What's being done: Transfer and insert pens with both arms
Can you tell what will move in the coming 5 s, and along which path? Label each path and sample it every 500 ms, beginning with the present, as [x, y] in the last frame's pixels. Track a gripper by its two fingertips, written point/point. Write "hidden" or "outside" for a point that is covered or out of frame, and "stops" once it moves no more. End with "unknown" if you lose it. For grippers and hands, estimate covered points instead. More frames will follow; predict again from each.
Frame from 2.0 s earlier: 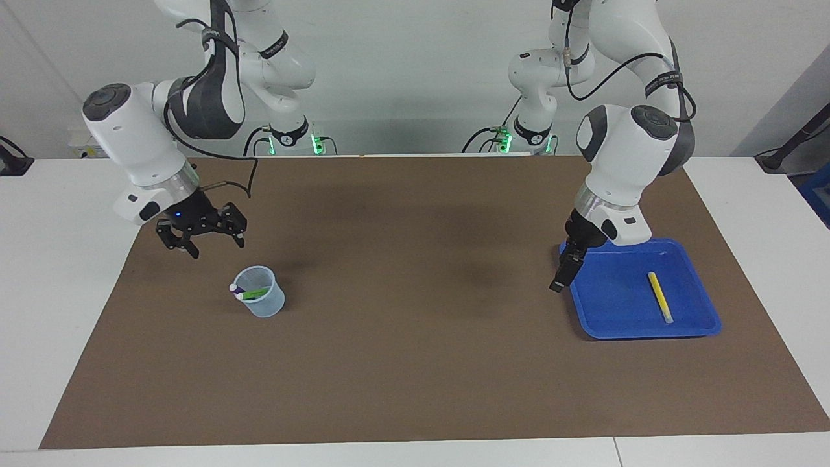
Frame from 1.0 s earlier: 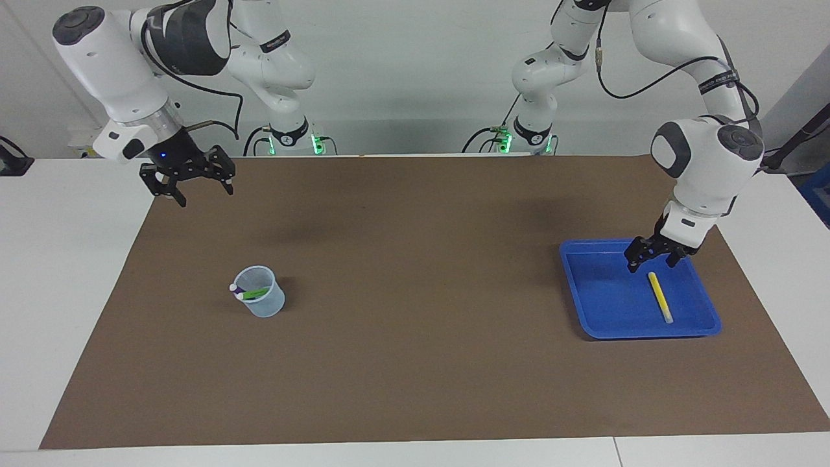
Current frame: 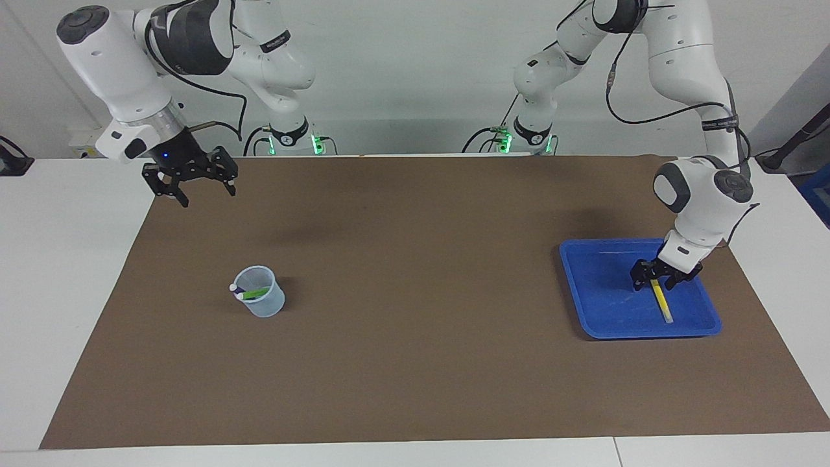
yellow pen: [660, 297] [660, 298] [656, 301] [647, 294] [615, 276] [540, 250] [463, 234] [409, 228] [385, 228] [370, 221] [368, 222]
robot's left gripper: [639, 288]/[669, 287] [637, 290]/[660, 290] [646, 290]/[653, 290] [638, 285]/[644, 284] [608, 266]/[613, 263] [522, 243]/[525, 239] [443, 227]/[445, 222] [395, 226]/[394, 221] [375, 231]/[373, 226] [360, 222]/[359, 217] [358, 223]/[356, 218]
robot's right gripper: [187, 202]/[231, 192] [187, 202]/[231, 192] [187, 202]/[231, 192] [188, 202]/[232, 192] [194, 202]/[237, 192] [229, 205]/[267, 191] [282, 212]/[316, 194] [317, 210]/[351, 189] [327, 212]/[360, 191] [333, 222]/[366, 201] [337, 222]/[362, 206]

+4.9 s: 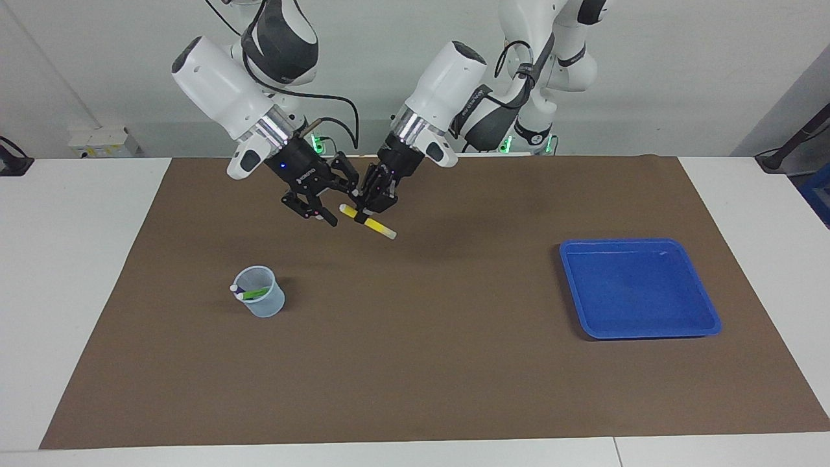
yellow pen: [368, 222] [367, 222] [366, 221] [366, 221] [365, 219] [363, 220] [343, 218] [304, 225] [265, 238] [247, 259] [253, 285]
robot's left gripper: [358, 223]/[357, 218] [357, 223]/[356, 218] [356, 222]/[355, 217] [356, 221]/[354, 217] [355, 221]/[354, 216] [355, 221]/[354, 216] [358, 223]/[354, 214] [400, 237]/[392, 221] [448, 246]/[446, 228] [510, 254]/[510, 229] [555, 246]/[570, 225]
robot's right gripper: [334, 223]/[363, 205] [341, 220]/[360, 208] [342, 217]/[355, 209] [342, 217]/[354, 209] [344, 216]/[353, 210] [346, 214]/[353, 209] [329, 211]/[336, 207] [287, 218]/[295, 215] [236, 234]/[245, 232] [233, 256]/[241, 253] [232, 273]/[251, 268]

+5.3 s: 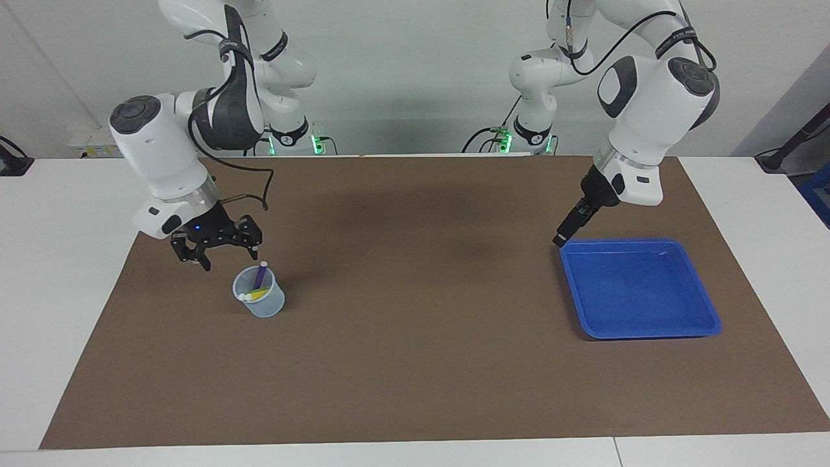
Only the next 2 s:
robot's left gripper: [560, 244]/[578, 224] [570, 239]/[593, 221] [598, 205]/[628, 189] [605, 181]/[637, 165] [627, 172]/[664, 161]
robot's right gripper: [214, 270]/[255, 260] [184, 215]/[231, 206] [180, 171]/[229, 164] stops

